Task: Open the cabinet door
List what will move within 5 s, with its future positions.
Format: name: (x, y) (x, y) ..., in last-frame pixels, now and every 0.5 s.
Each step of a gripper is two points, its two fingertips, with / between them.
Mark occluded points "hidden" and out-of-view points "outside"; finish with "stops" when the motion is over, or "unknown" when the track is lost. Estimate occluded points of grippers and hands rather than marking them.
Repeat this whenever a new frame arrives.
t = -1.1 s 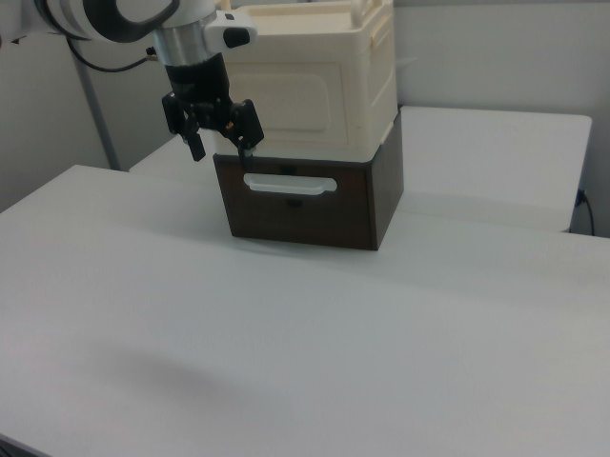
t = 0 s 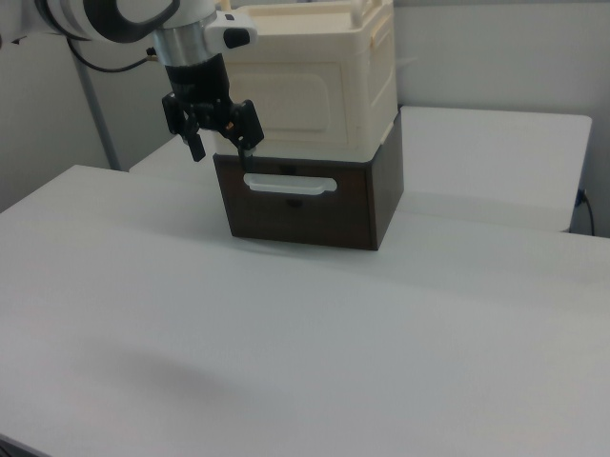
gripper: (248, 168)/(203, 160) (249, 168)/(203, 160) (255, 163)/(204, 162) (254, 122)/(206, 126) (245, 95)/(208, 95) (231, 87)/(202, 86) (231, 86)/(203, 84) (230, 85)/(206, 84) (222, 83)/(215, 82) stops

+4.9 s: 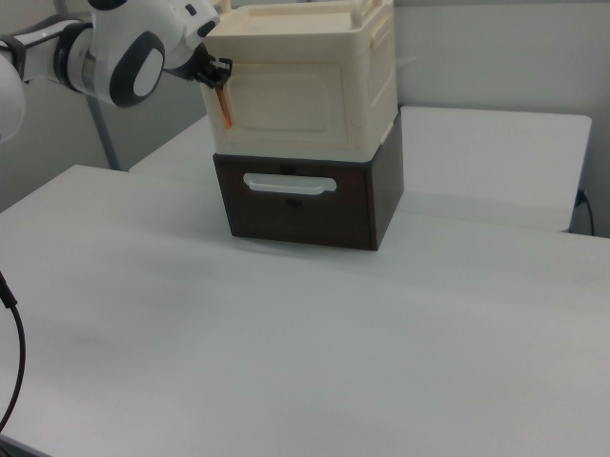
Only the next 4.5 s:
cream cabinet door with copper handle: (280, 102) (279, 106) (281, 110) (299, 117) (326, 124) (353, 130) (361, 130) (369, 129) stops
gripper: (221, 85)/(215, 85) (215, 93)/(209, 92) (213, 106)/(206, 105) (249, 145)/(240, 144) (327, 169)/(287, 162) (378, 179)/(322, 166) (342, 165)/(289, 147) (259, 155)/(213, 139) (212, 155)/(172, 143) (222, 163)/(179, 156)

